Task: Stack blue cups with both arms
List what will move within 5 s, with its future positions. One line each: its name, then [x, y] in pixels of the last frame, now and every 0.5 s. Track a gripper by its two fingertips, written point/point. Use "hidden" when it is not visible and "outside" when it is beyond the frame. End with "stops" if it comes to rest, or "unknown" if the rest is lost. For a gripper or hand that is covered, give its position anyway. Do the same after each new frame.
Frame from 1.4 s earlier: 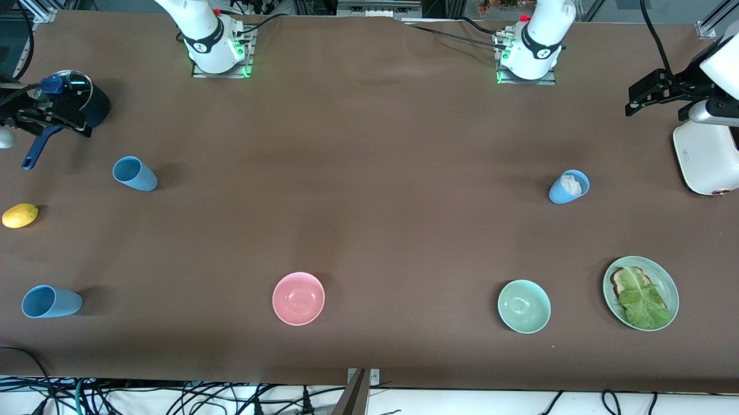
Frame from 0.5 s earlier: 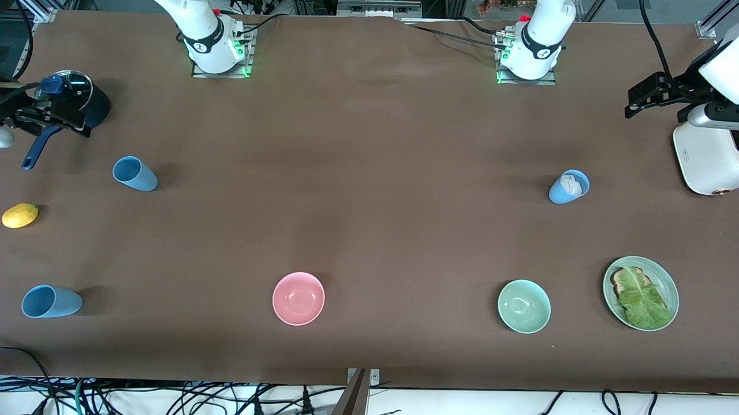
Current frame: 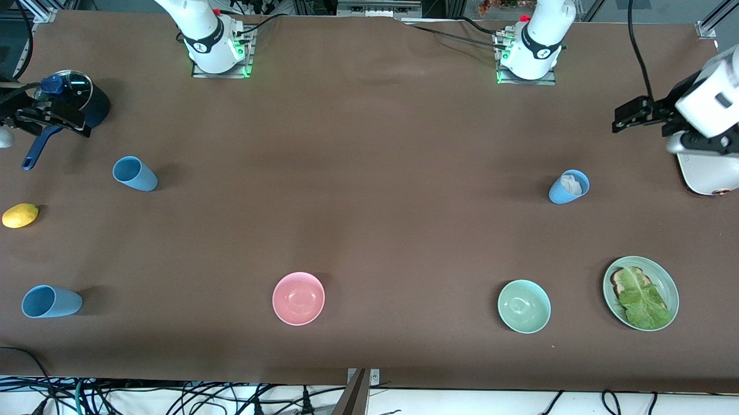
blue cup with white contents: [568, 187] [568, 187] [568, 187] [568, 187] [568, 187] [568, 187] [568, 187] [568, 187] [568, 187] [573, 187] [586, 185]
robot's left gripper: [613, 129]/[659, 132] [585, 168]/[625, 172] [580, 190]/[618, 192] [587, 192]/[622, 196] [580, 188]/[612, 192] [575, 187]/[606, 191] [574, 183]/[606, 189] [571, 185]/[602, 190] [572, 188]/[592, 191] [582, 190]/[583, 191] [602, 187]/[603, 187]

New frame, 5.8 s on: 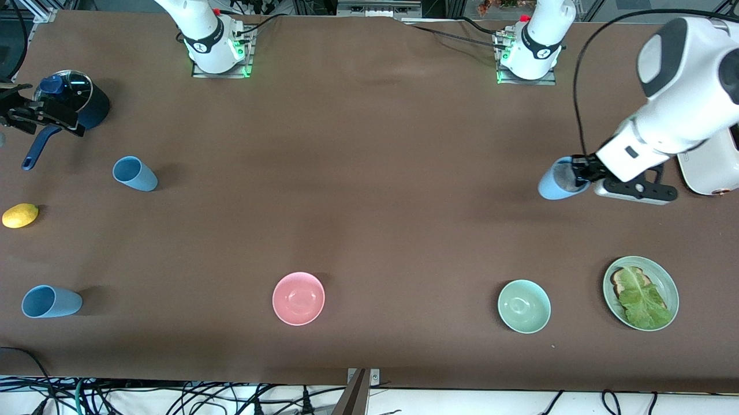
blue cup with white contents: [563, 179] [473, 163] [399, 157] [355, 166] [345, 189] [347, 204] stops
robot's left gripper: [578, 183]/[580, 183] [488, 163]/[490, 163] [406, 148]/[408, 147] [364, 154]/[366, 153] [356, 184]/[357, 183] [357, 198]/[359, 198] [355, 201]/[359, 199] [348, 204]/[364, 195] [340, 207]/[368, 192] [352, 201]/[383, 189] [388, 203]/[426, 200]
robot's right gripper: [38, 131]/[82, 133] [36, 130]/[80, 133] [34, 130]/[79, 133] [34, 130]/[78, 133] [34, 130]/[78, 133] [37, 129]/[80, 133] [70, 144]/[107, 148] [95, 159]/[129, 163] [86, 160]/[120, 161] [88, 162]/[121, 162] [108, 169]/[125, 169]

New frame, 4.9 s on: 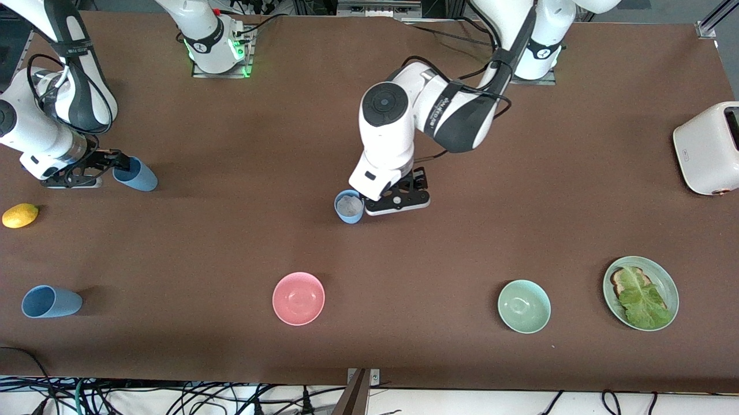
empty blue cup: [135, 174] [133, 172] [130, 173] [124, 173] [154, 169] [209, 171] [273, 179] [336, 186] [343, 193] [348, 196] [349, 201]
robot's left gripper: [375, 200]/[411, 194] [432, 216]/[472, 219] [483, 233]/[525, 234] [552, 245]/[597, 246] [625, 247]/[670, 242] [649, 248]/[691, 239] [660, 241]/[705, 236] [668, 199]/[718, 197] [659, 169]/[709, 169] [651, 133]/[699, 135] [641, 113]/[687, 115]
robot's right gripper: [102, 167]/[126, 168] [117, 170]/[119, 171] [114, 172]/[116, 172] [105, 172]/[107, 172] [132, 166]/[135, 167] [196, 160]/[198, 161] [264, 170]/[266, 171] [327, 178]/[328, 179] [331, 185]/[333, 187] [335, 187]/[337, 188] [327, 185]/[340, 195]

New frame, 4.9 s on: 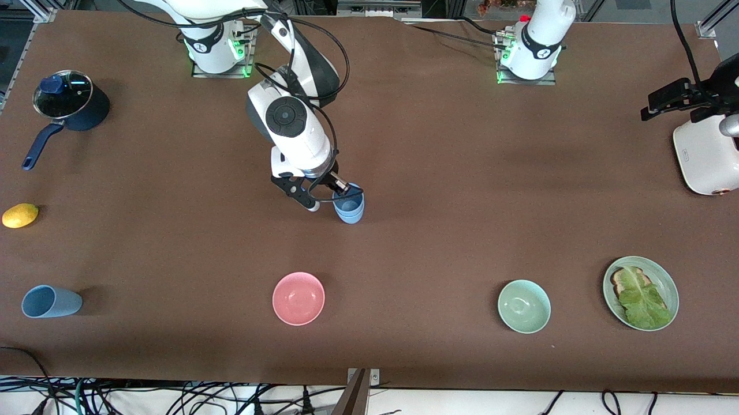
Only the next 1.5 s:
robot's left gripper: [643, 115]/[689, 117] [628, 109]/[673, 113] [623, 109]/[668, 113] [622, 112]/[666, 116]
robot's right gripper: [328, 186]/[339, 194] [293, 174]/[322, 192] [211, 151]/[250, 162] [121, 151]/[164, 151]

